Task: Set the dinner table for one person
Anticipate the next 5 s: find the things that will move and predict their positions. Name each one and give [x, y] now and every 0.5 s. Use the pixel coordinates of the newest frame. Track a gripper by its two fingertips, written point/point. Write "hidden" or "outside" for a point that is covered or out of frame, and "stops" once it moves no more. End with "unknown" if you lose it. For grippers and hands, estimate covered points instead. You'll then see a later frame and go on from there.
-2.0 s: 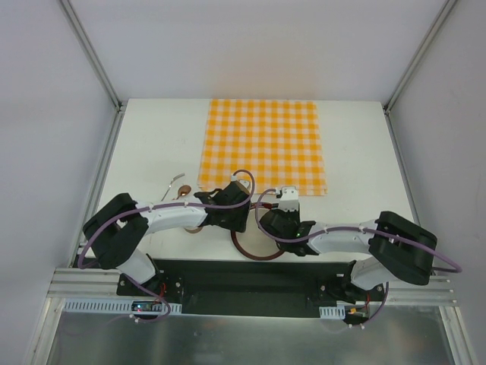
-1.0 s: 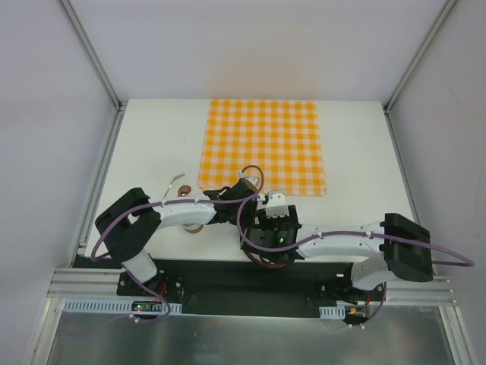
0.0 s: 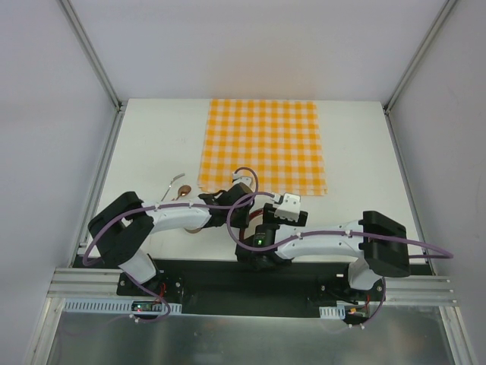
red-rimmed plate: [268, 236] [263, 235] [258, 233] [254, 230] [248, 227] stops
robot's left gripper: [241, 222]/[245, 223] [235, 223]/[238, 223] [229, 223]/[231, 224] [218, 221]/[221, 221] stops
robot's right gripper: [277, 210]/[297, 214] [276, 210]/[294, 215] [270, 215]/[285, 219] [237, 211]/[255, 214] [271, 180]/[291, 186] [307, 146]/[328, 160] [306, 123]/[331, 141] [304, 120]/[331, 134] [311, 101]/[337, 121] [334, 97]/[359, 123] [328, 112]/[360, 133]

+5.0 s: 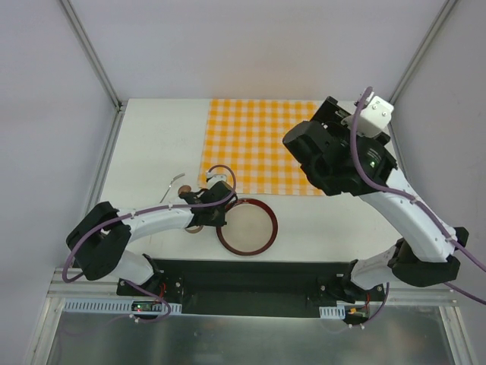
robot's right gripper: [329, 113]/[361, 134] [334, 145]/[373, 150] [312, 136]/[351, 133] [323, 156]/[341, 155] [325, 166]/[347, 166] [318, 164]/[344, 161] [313, 167]/[322, 165] [308, 174]/[315, 174] [298, 192]/[304, 192] [289, 204]/[295, 204] [279, 218]/[286, 217]

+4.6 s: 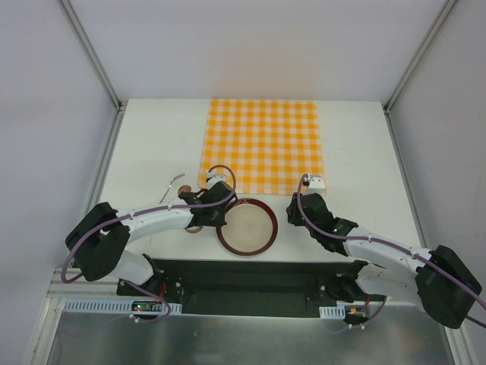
robot's left gripper: [217, 220]/[219, 220] [217, 220]/[219, 220] [217, 220]/[219, 220] [217, 219]/[219, 220] [216, 219]/[218, 219] [215, 218]/[218, 218] [215, 217]/[217, 218] [217, 217]/[218, 217] [222, 213]/[225, 214] [224, 211]/[234, 213] [226, 210]/[227, 211]
robot's right gripper: [287, 209]/[293, 209] [276, 222]/[284, 221] [270, 224]/[279, 223] [273, 222]/[273, 222] [272, 221]/[273, 221] [272, 216]/[272, 216] [271, 215]/[271, 215] [272, 216]/[272, 216] [276, 216]/[277, 216] stops

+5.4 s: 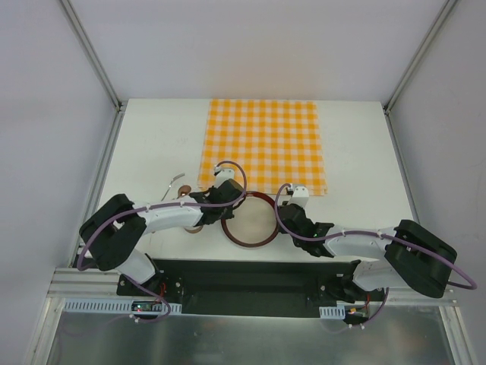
robot's right gripper: [279, 217]/[279, 217] [278, 216]/[279, 216] [281, 215]/[281, 215] [286, 213]/[286, 213] [280, 213]/[280, 213] [280, 213]/[280, 213] [281, 211]/[281, 211] [275, 203]/[275, 203] [272, 205]/[280, 204] [285, 215]/[294, 214] [280, 215]/[285, 215]

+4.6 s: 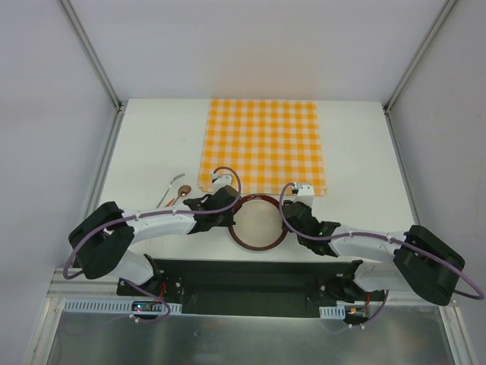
red-rimmed plate: [257, 222] [257, 222] [256, 221] [255, 221] [254, 221] [253, 221] [253, 220] [253, 213] [254, 206] [256, 199] [257, 193]
robot's left gripper: [230, 218]/[231, 218] [230, 218]/[231, 218] [229, 218]/[230, 218] [229, 217]/[230, 217] [228, 217]/[229, 217] [226, 217]/[228, 217] [226, 215]/[227, 215] [226, 209]/[227, 209] [227, 200]/[228, 200] [231, 188]/[232, 188] [230, 180]/[231, 180]
robot's right gripper: [284, 215]/[294, 215] [280, 214]/[285, 215] [279, 213]/[282, 213] [279, 213]/[282, 213] [279, 213]/[282, 213] [278, 213]/[281, 212] [278, 212]/[281, 211] [279, 207]/[281, 206] [279, 196]/[280, 196] [275, 172]/[275, 172] [279, 170]/[279, 170]

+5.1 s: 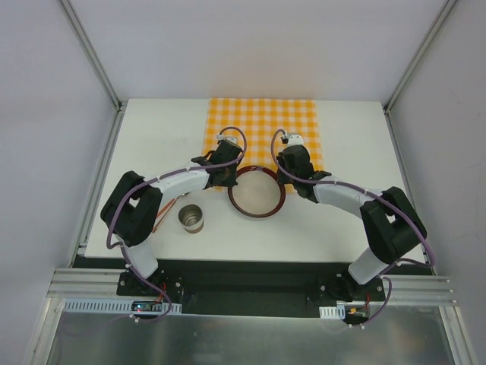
red-rimmed plate: [257, 192] [255, 190] [253, 188] [250, 187] [248, 186] [247, 190] stops
robot's left gripper: [230, 181]/[231, 181] [230, 179]/[231, 179] [230, 180]/[231, 180] [225, 181]/[226, 181] [223, 181]/[224, 181] [223, 189]/[224, 189] [223, 191]/[224, 191] [231, 175]/[232, 175] [231, 176]/[231, 176] [216, 184]/[222, 185] [213, 187]/[221, 187]
robot's right gripper: [278, 172]/[281, 172] [279, 191]/[286, 191] [278, 196]/[282, 196] [271, 191]/[275, 191] [272, 188]/[272, 189] [273, 198]/[274, 198] [275, 199]/[275, 199] [269, 188]/[269, 188] [270, 184]/[271, 184] stops

